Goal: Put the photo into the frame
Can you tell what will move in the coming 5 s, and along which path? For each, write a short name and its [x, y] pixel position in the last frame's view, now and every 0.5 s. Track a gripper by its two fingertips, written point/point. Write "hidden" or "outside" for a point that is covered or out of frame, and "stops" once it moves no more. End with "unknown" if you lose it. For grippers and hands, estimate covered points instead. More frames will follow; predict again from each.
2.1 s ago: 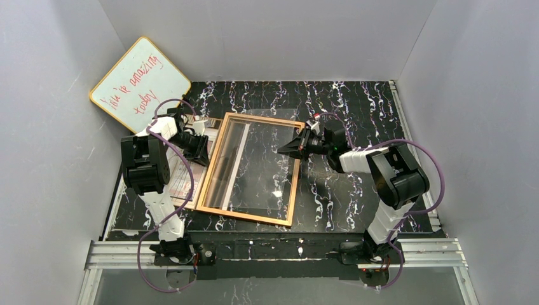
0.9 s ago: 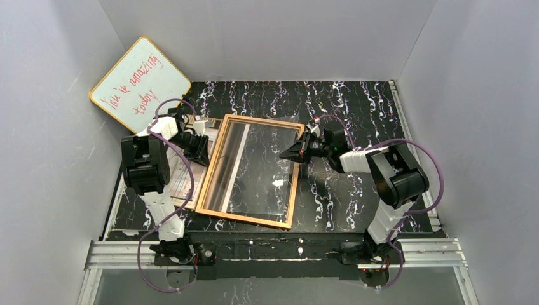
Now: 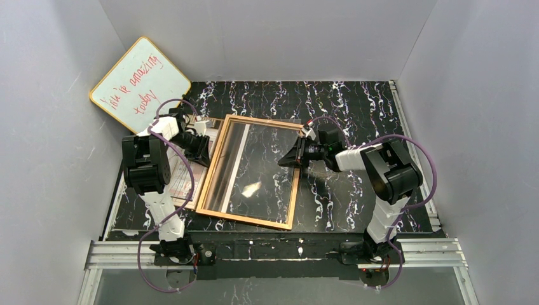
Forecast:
wooden picture frame: [255, 169] [256, 169] [257, 169] [257, 169] [258, 169] [258, 169] [261, 169] [265, 169] [279, 170] [293, 170] [297, 171]
clear plastic pane: [255, 167] [256, 168] [257, 169] [257, 169] [258, 169] [258, 169] [261, 169] [265, 169] [279, 170] [293, 170] [297, 171]
robot's left gripper: [209, 166]/[211, 166] [210, 166]/[212, 166] [210, 167]/[212, 167] [210, 167]/[212, 167] [210, 167]/[212, 167] [211, 167]/[213, 167] [211, 166]/[212, 166] [215, 168]/[217, 169] [230, 170]/[231, 170] [246, 167]/[248, 167] [252, 169]/[254, 169]
robot's right gripper: [278, 162]/[279, 164] [275, 160]/[287, 169] [279, 161]/[295, 168] [283, 159]/[300, 165] [282, 159]/[299, 164] [278, 160]/[296, 165] [279, 151]/[297, 154] [300, 144]/[316, 152] [317, 142]/[330, 155] [330, 140]/[341, 155] [343, 113]/[354, 127]

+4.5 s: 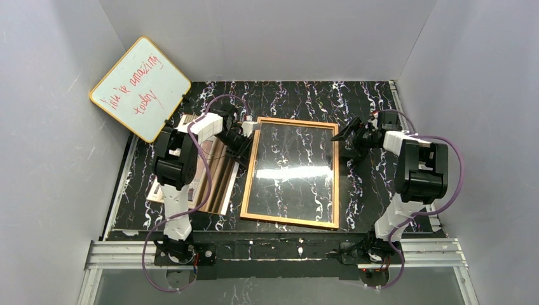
robot's left gripper: [247, 167]/[248, 167] [252, 168]/[254, 168] [199, 120]/[211, 122] [173, 154]/[185, 157] [179, 165]/[190, 168] [190, 159]/[202, 164] [159, 157]/[169, 161] [167, 161]/[176, 166] [172, 162]/[181, 167] stops
robot's right gripper: [332, 138]/[343, 154] [343, 107]/[353, 122] [270, 95]/[284, 104] [232, 148]/[249, 152] [234, 140]/[251, 145] [235, 134]/[251, 138] [235, 134]/[250, 139] [235, 133]/[250, 139] [234, 133]/[247, 139] [234, 133]/[246, 138] [232, 138]/[245, 140]

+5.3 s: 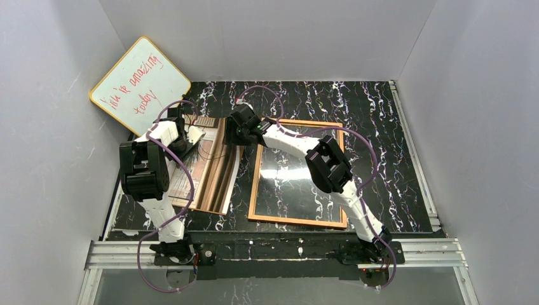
photo print with white back: [202, 162] [202, 161] [201, 152] [304, 89] [345, 120] [335, 172] [317, 175] [309, 174] [303, 173] stops
robot's left gripper: [174, 164]/[181, 169] [174, 163]/[181, 167] [173, 157]/[188, 163] [173, 139]/[192, 145] [172, 133]/[192, 138] [173, 137]/[193, 143] stops
robot's right gripper: [223, 141]/[236, 142] [230, 143]/[233, 143] [231, 130]/[231, 130] [324, 69]/[324, 69] [326, 87]/[326, 87] [301, 143]/[301, 143] [292, 140]/[292, 140] [291, 134]/[291, 134] [285, 134]/[285, 134] stops

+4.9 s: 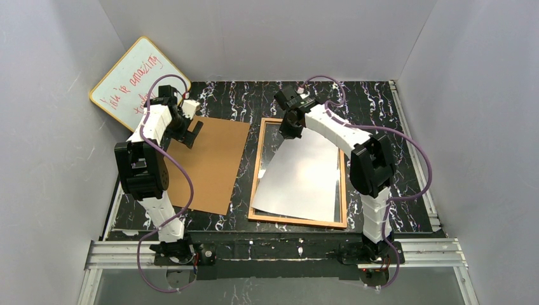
wooden picture frame: [300, 171] [300, 171] [300, 171] [300, 171] [300, 171] [300, 171] [300, 171] [304, 171] [309, 172] [315, 172] [315, 172]
photo print with white back: [300, 174] [302, 174] [303, 174] [302, 174] [301, 173] [301, 173] [301, 173] [305, 173] [309, 174] [315, 174] [316, 174]
brown backing board: [202, 163] [202, 163] [202, 163] [202, 163] [202, 163] [202, 163] [202, 163] [209, 162] [216, 161] [227, 159] [227, 159]
robot's left gripper: [172, 139]/[192, 147] [172, 139]/[192, 147] [172, 139]/[192, 147] [172, 140]/[192, 148] [171, 141]/[191, 149] [168, 141]/[188, 149] [139, 141]/[159, 150] [137, 160]/[156, 170] [152, 163]/[170, 173] [158, 153]/[177, 163] [168, 152]/[186, 158]
robot's right gripper: [286, 137]/[286, 137] [286, 138]/[286, 138] [288, 141]/[288, 141] [273, 148]/[295, 149] [267, 147]/[289, 148] [269, 142]/[291, 145] [241, 147]/[262, 150] [228, 160]/[249, 162] [237, 158]/[257, 162] [247, 153]/[268, 159] [247, 153]/[267, 160]

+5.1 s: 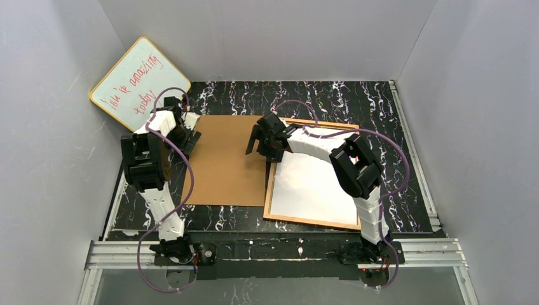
brown backing board: [227, 159] [226, 158] [225, 157] [223, 155] [229, 140] [236, 122] [241, 112] [238, 115] [227, 114] [229, 116] [235, 127]
robot's left gripper: [172, 151]/[188, 157] [174, 150]/[190, 157] [178, 155]/[193, 162] [179, 154]/[197, 162] [196, 108]/[209, 124] [200, 121]/[207, 151] [203, 118]/[209, 146] [219, 125]/[220, 136] [218, 121]/[218, 121] [220, 114]/[220, 114] [220, 125]/[220, 125]
robot's right gripper: [247, 153]/[266, 161] [249, 150]/[264, 163] [232, 132]/[239, 145] [241, 144]/[245, 148] [254, 138]/[254, 138] [271, 108]/[271, 108] [268, 111]/[268, 111] [257, 115]/[257, 115] [257, 107]/[260, 125] [283, 121]/[295, 118] [273, 142]/[279, 120]

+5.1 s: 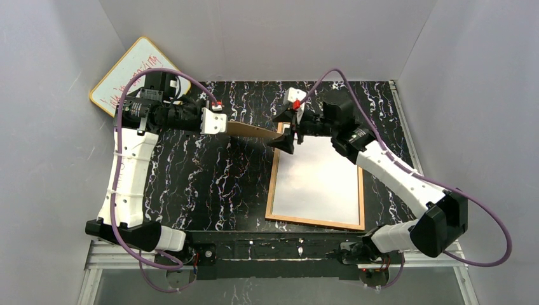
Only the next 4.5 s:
brown backing board: [237, 129] [237, 125] [239, 117] [256, 116] [274, 121] [272, 125] [263, 128] stops
robot's left gripper: [220, 125]/[220, 125] [221, 125]/[221, 125] [209, 67]/[226, 95] [199, 63]/[222, 85] [217, 130]/[225, 158] [246, 152]/[246, 180] [240, 154]/[236, 181] [242, 152]/[241, 181] [248, 157]/[247, 185] [250, 154]/[250, 183]
robot's right gripper: [266, 143]/[272, 120] [257, 141]/[259, 130] [257, 121]/[258, 121] [299, 101]/[299, 101] [303, 120]/[303, 120] [298, 120]/[298, 120] [292, 123]/[292, 123] stops

